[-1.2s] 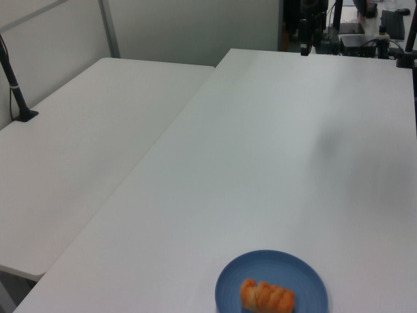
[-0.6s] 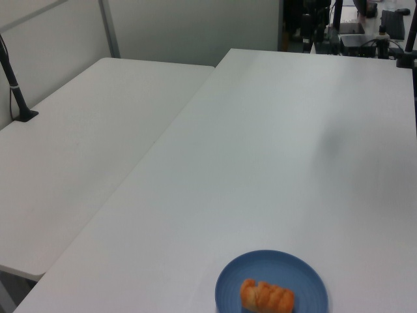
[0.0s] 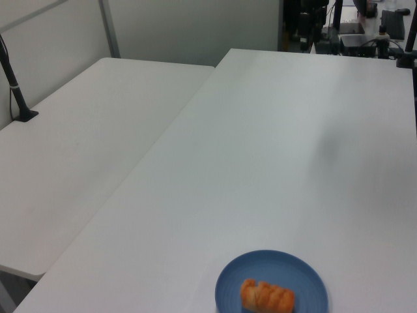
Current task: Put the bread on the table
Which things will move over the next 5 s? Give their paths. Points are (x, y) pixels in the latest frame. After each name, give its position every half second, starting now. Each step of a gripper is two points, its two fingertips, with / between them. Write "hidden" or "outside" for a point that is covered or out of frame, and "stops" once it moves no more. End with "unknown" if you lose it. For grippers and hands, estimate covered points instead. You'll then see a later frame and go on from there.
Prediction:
golden bread roll: (267, 298) (267, 298) (267, 298) (267, 298) (267, 298) (267, 299) (266, 296) (263, 244) (248, 129) (261, 84) (263, 100)
gripper: (314, 43)/(303, 51) (292, 66)/(281, 75) (261, 139)/(246, 153) (260, 208)/(247, 231) (256, 256)/(244, 283) (262, 280)/(250, 312) (261, 297)/(257, 312) (256, 241)/(254, 246) (243, 128)/(241, 130) (257, 79)/(256, 80) (270, 91)/(269, 92)

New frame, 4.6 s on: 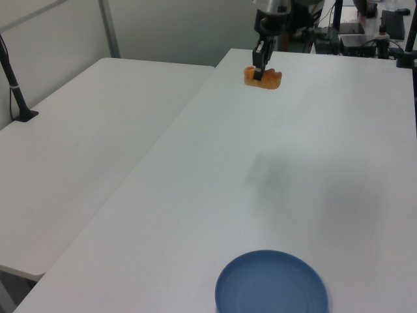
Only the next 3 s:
golden bread roll: (263, 78) (263, 103) (263, 127) (261, 130) stops
gripper: (260, 78)/(259, 79) (270, 96)/(269, 97) (260, 125)/(259, 127) (261, 125)/(255, 134) (262, 114)/(254, 126) (296, 61)/(286, 70) (323, 42)/(310, 54)

